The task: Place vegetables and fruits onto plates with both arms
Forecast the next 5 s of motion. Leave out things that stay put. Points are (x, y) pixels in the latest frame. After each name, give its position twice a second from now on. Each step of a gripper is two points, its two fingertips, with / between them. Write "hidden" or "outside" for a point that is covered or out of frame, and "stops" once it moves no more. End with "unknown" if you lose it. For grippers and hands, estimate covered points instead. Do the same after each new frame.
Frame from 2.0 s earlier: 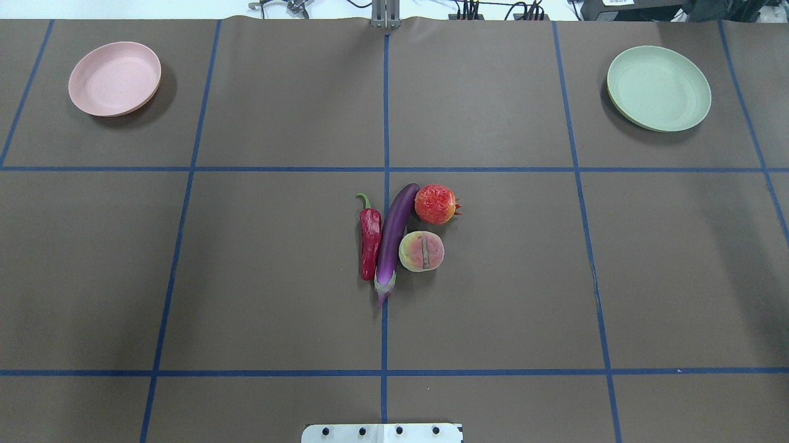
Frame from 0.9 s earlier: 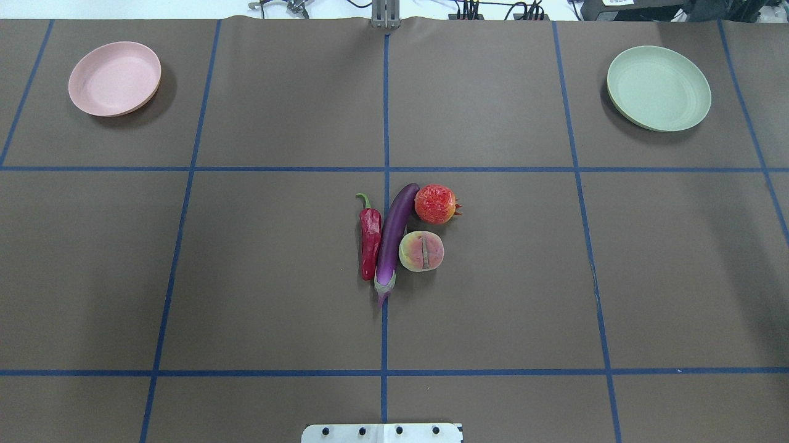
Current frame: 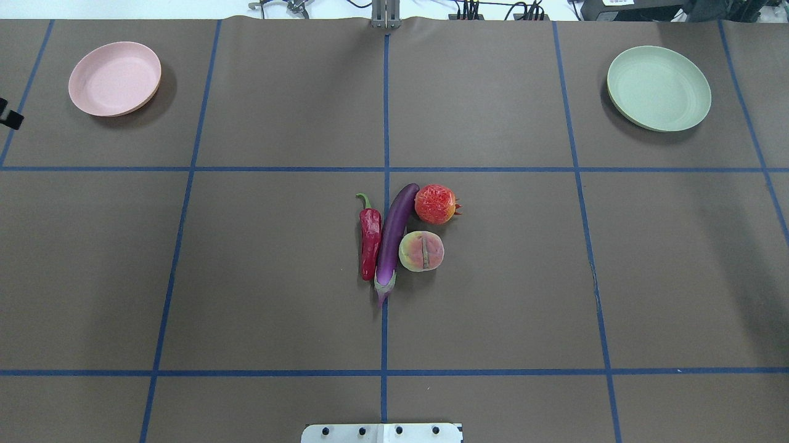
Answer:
red chili pepper: (370, 240) (370, 240) (370, 240) (370, 240) (370, 240) (370, 240) (370, 240) (370, 240) (368, 242) (361, 246) (341, 247)
robot's left gripper: outside/(22, 124) (116, 143)/(168, 143) (247, 175)/(299, 167) (324, 201)/(371, 192) (346, 206)/(389, 198) (343, 213)/(383, 206) (348, 217)/(383, 210) (350, 219)/(384, 213) (353, 225)/(382, 220) (354, 228)/(372, 224) (328, 227)/(346, 223)
robot's right gripper: outside outside outside outside outside outside outside outside outside outside (779, 126)/outside

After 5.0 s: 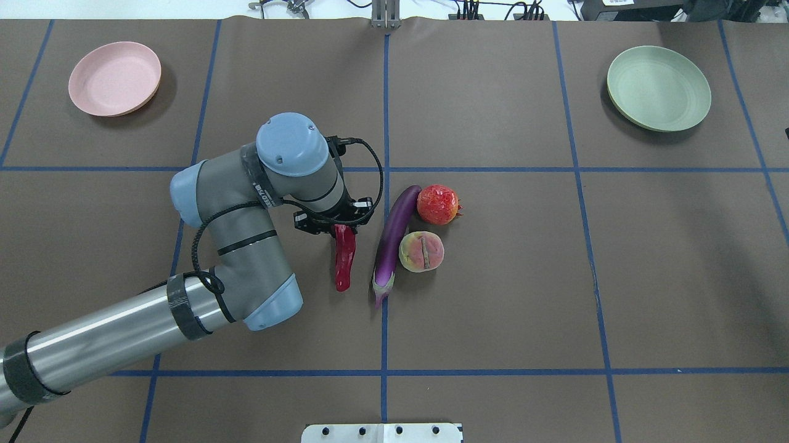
red chili pepper: (344, 250) (303, 208) (245, 158) (186, 107) (127, 55) (92, 36) (78, 33) (73, 32) (72, 32) (70, 32) (62, 39)
red pomegranate: (438, 204) (438, 204) (438, 204) (438, 204) (438, 204) (438, 204) (438, 204) (436, 204) (437, 204) (439, 199) (451, 169)
robot's left gripper: (330, 229)/(348, 225) (296, 191)/(315, 188) (238, 131)/(257, 127) (157, 69)/(178, 66) (108, 32)/(129, 29) (80, 16)/(100, 14) (69, 17)/(90, 15) (65, 15)/(86, 14) (65, 16)/(86, 15) (62, 15)/(83, 14) (54, 23)/(75, 22)
robot's right gripper: (782, 129)/outside (713, 105)/(757, 110) (621, 110)/(667, 117) (536, 124)/(583, 133) (462, 134)/(507, 145) (422, 151)/(467, 162) (413, 174)/(457, 183) (412, 190)/(456, 197) (414, 197)/(458, 204) (420, 194)/(457, 200) (433, 159)/(471, 167)

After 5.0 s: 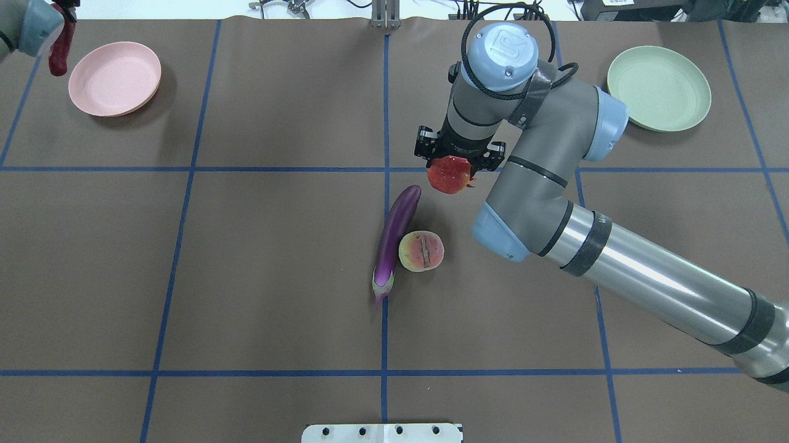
red chili pepper: (62, 37) (73, 59) (91, 72) (100, 84) (106, 82) (106, 82) hidden (106, 82) stops
red pomegranate: (449, 172) (476, 128) (499, 102) (531, 78) (581, 49) (645, 32) (670, 55) (686, 80) (695, 88) (691, 86) (688, 87)
robot's left gripper: (54, 22)/(75, 21) (67, 42)/(86, 42) (86, 63)/(105, 63) (78, 63)/(105, 65) (71, 45)/(120, 48) (105, 17)/(154, 16) (180, 27)/(227, 19) (234, 49)/(279, 37) (262, 66)/(307, 54) (301, 100)/(345, 87) (336, 133)/(382, 124)
robot's right gripper: (431, 162)/(470, 170) (455, 121)/(495, 128) (487, 88)/(527, 93) (510, 71)/(552, 74) (561, 45)/(603, 42) (630, 27)/(671, 17) (654, 55)/(692, 43) (664, 86)/(701, 73) (677, 93)/(714, 79) (673, 82)/(719, 65) (660, 68)/(704, 58)

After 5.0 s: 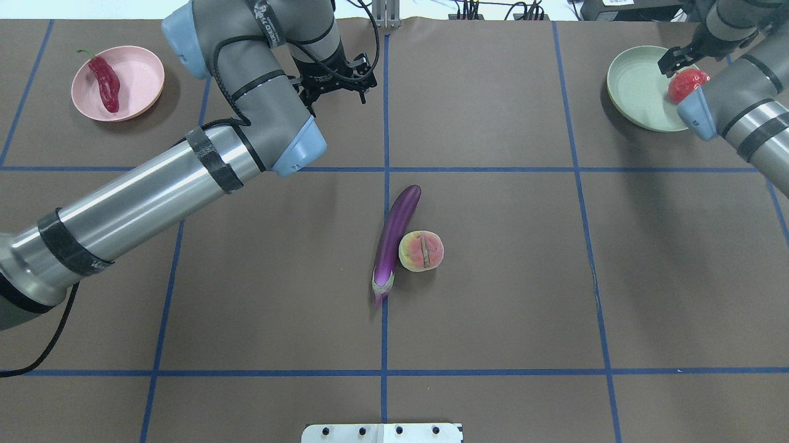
purple eggplant: (393, 241) (393, 241) (393, 241) (393, 241) (395, 242) (384, 208) (342, 148) (275, 95) (213, 56) (165, 36) (152, 30)
pink-green peach: (422, 251) (422, 251) (422, 251) (422, 251) (428, 252) (453, 258) (433, 249) (432, 247) stops
robot's left gripper: (333, 130)/(379, 120) (362, 170)/(408, 167) (375, 195)/(419, 197) (376, 206)/(420, 209) (384, 213)/(417, 215) (376, 179)/(396, 180) (338, 121)/(358, 121) (272, 63)/(292, 64) (215, 27)/(234, 29) (163, 3)/(182, 6) outside
robot's right gripper: (662, 68)/(706, 57) (639, 67)/(681, 70) (636, 77)/(677, 84) (634, 77)/(675, 86) (633, 77)/(674, 87) (622, 70)/(663, 83) (589, 74)/(630, 90) (512, 124)/(557, 137) (438, 183)/(487, 193) (412, 219)/(459, 226) (408, 224)/(454, 230)

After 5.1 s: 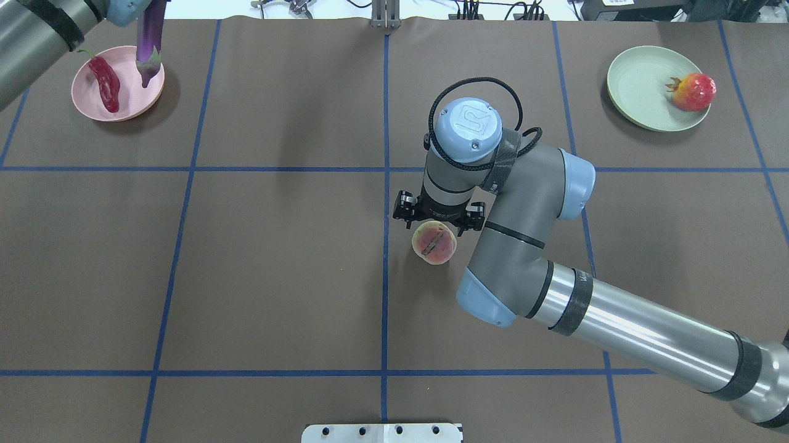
purple eggplant: (150, 30) (149, 28) (148, 27) (147, 28) (133, 44) (121, 65) hidden hidden hidden (118, 76) (118, 76)
pink-green peach: (434, 242) (434, 242) (433, 242) (431, 238) (455, 185) (493, 135) (514, 118) (524, 109) (568, 88) (633, 57) (670, 58)
robot's left gripper: outside outside outside outside (129, 12)/(149, 15) (118, 32)/(138, 37) (116, 42)/(135, 49) (108, 46)/(130, 56) (100, 40)/(145, 60) (108, 31)/(153, 49) (123, 15)/(170, 30)
robot's right gripper: (410, 225)/(456, 232) (413, 230)/(458, 237) (412, 236)/(457, 242) (411, 233)/(452, 239) (430, 178)/(472, 188) (474, 125)/(518, 134) (496, 107)/(539, 116) (499, 104)/(543, 113) (525, 86)/(570, 91) (608, 56)/(656, 48) (652, 62)/(694, 47)

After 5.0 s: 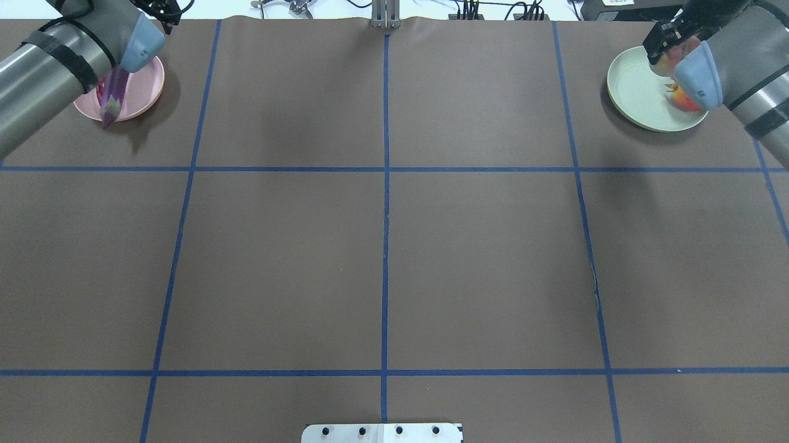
pink-green peach: (671, 57) (664, 77) (652, 93) (647, 96) stops
robot's left gripper: (122, 16)/(169, 31) (126, 7)/(175, 21) (89, 16)/(141, 26) (33, 60)/(90, 69) outside/(15, 146) outside outside outside outside outside outside
robot's right gripper: (652, 61)/(694, 47) (645, 81)/(682, 65) (632, 97)/(668, 81) (625, 93)/(664, 76) (632, 72)/(673, 58) (687, 59)/(732, 53) (767, 100)/outside outside outside outside outside

